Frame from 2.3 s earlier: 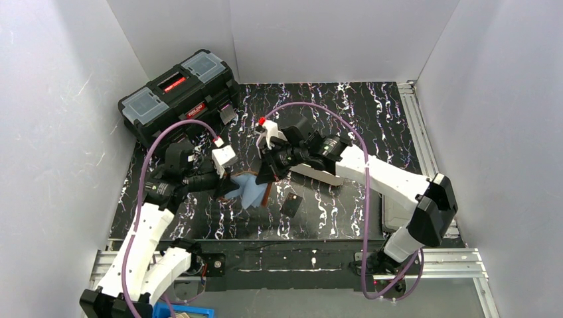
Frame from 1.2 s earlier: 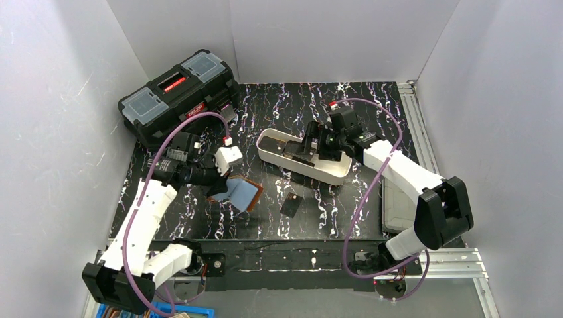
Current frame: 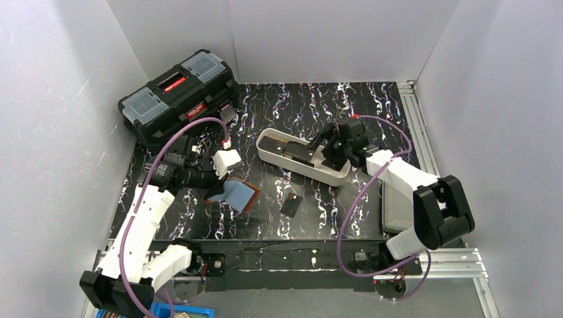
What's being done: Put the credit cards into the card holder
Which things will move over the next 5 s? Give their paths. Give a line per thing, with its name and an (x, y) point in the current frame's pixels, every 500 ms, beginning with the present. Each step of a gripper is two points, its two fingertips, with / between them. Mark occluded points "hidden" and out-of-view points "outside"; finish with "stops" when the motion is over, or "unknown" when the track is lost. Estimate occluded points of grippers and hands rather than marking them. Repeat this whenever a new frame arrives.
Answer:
robot's right gripper: (307, 146)/(322, 161) (299, 147)/(318, 160) (301, 150)/(320, 163) (300, 151)/(316, 163) (306, 154)/(318, 163) (295, 152)/(311, 164) (297, 152)/(305, 160) (303, 156)/(315, 168) (305, 156)/(317, 168) (309, 159)/(315, 165) (308, 155)/(322, 167)

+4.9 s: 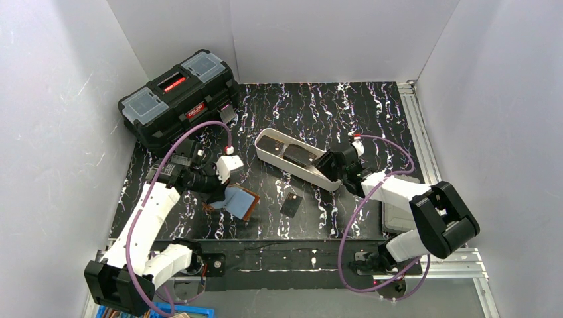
robot's left gripper: (224, 197)/(225, 197) (225, 198)/(225, 198) (225, 198)/(225, 199) (225, 199)/(225, 199) (225, 199)/(225, 199) (224, 199)/(224, 199) (224, 199)/(224, 199) (227, 203)/(227, 203) (228, 205)/(228, 205) stops
robot's right gripper: (313, 161)/(320, 168) (299, 147)/(314, 159) (303, 152)/(311, 159) (315, 165)/(320, 169) (306, 150)/(320, 160) (304, 155)/(312, 161) (310, 154)/(310, 154) (310, 155)/(310, 155) (311, 156)/(325, 165) (276, 126)/(294, 132) (272, 141)/(291, 146)

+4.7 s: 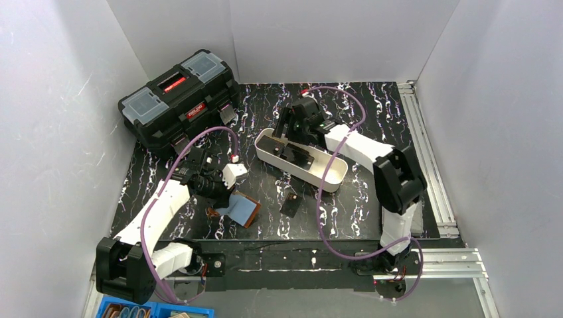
black credit card: (297, 155) (297, 155) (297, 155) (297, 155) (297, 155) (297, 155) (297, 155) (297, 154) (297, 150) (297, 144) (295, 140)
robot's left gripper: (228, 205)/(228, 205) (230, 210)/(230, 210) (221, 195)/(233, 213) (226, 146)/(240, 165) (236, 136)/(250, 152) (261, 120)/(271, 140) (283, 130)/(286, 152) (286, 128)/(288, 150) (285, 128)/(287, 150) (270, 118)/(276, 140) (257, 109)/(266, 129)
robot's right gripper: (274, 132)/(293, 138) (271, 141)/(290, 146) (271, 145)/(286, 146) (280, 140)/(282, 140) (287, 146)/(288, 146) (303, 150)/(321, 157) (308, 158)/(319, 166) (303, 154)/(310, 162) (302, 154)/(307, 159) (301, 152)/(301, 152) (306, 140)/(307, 140)

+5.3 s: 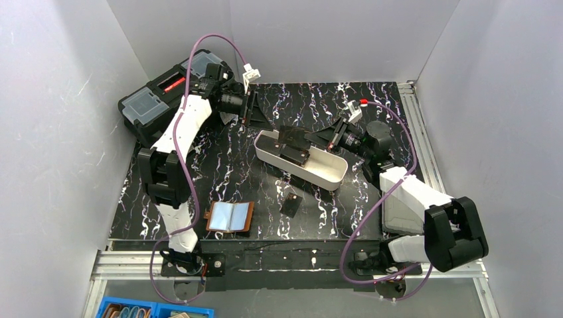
black credit card: (294, 137) (293, 136) (291, 135) (290, 135) (291, 135) (288, 133) (280, 129) (275, 129) (275, 134) stops
robot's left gripper: (270, 123)/(273, 129) (276, 128)/(277, 131) (278, 127)/(278, 127) (278, 128)/(279, 128) (278, 129)/(278, 129) (277, 127)/(277, 127) (270, 118)/(270, 118) (266, 121)/(266, 121) (264, 126)/(264, 126) (264, 132)/(264, 132) (266, 134)/(266, 134)
robot's right gripper: (307, 135)/(307, 135) (303, 134)/(303, 134) (303, 134)/(303, 134) (303, 135)/(303, 135) (303, 135)/(303, 135) (302, 134)/(303, 135) (305, 137)/(306, 138) (305, 147)/(308, 150) (306, 133)/(316, 135) (290, 130)/(297, 125) (287, 135)/(291, 132)

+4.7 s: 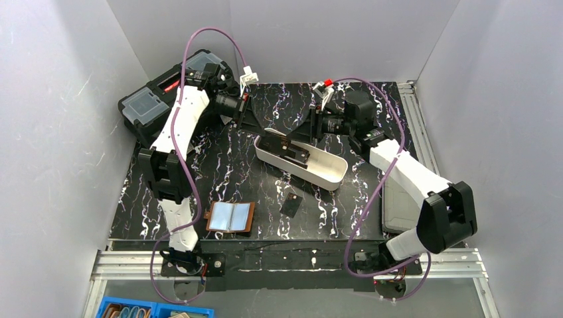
black credit card: (275, 138) (275, 138) (275, 138) (277, 136) (279, 132) stops
robot's left gripper: (266, 134)/(266, 134) (266, 133)/(266, 133) (268, 130)/(268, 130) (269, 127)/(269, 127) (272, 125)/(272, 125) (273, 121)/(273, 121) (267, 125)/(269, 128) (270, 135)/(270, 136) stops

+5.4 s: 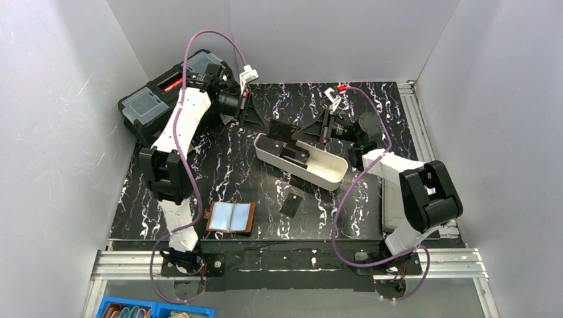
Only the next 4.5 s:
black credit card: (282, 132) (284, 132) (284, 132) (284, 132) (278, 192) (277, 201) stops
robot's left gripper: (269, 131)/(269, 131) (272, 128)/(272, 128) (273, 125)/(273, 126) (272, 126)/(272, 126) (271, 125)/(271, 125) (262, 151)/(263, 152) (262, 147)/(263, 148) (262, 147)/(263, 149) (261, 146)/(262, 147) (260, 141)/(262, 144)
robot's right gripper: (292, 135)/(292, 135) (292, 138)/(292, 138) (293, 139)/(293, 139) (293, 140)/(293, 140) (294, 142)/(293, 142) (286, 157)/(293, 156) (294, 153)/(306, 153) (288, 148)/(296, 146) (285, 148)/(287, 148) (290, 137)/(290, 137)

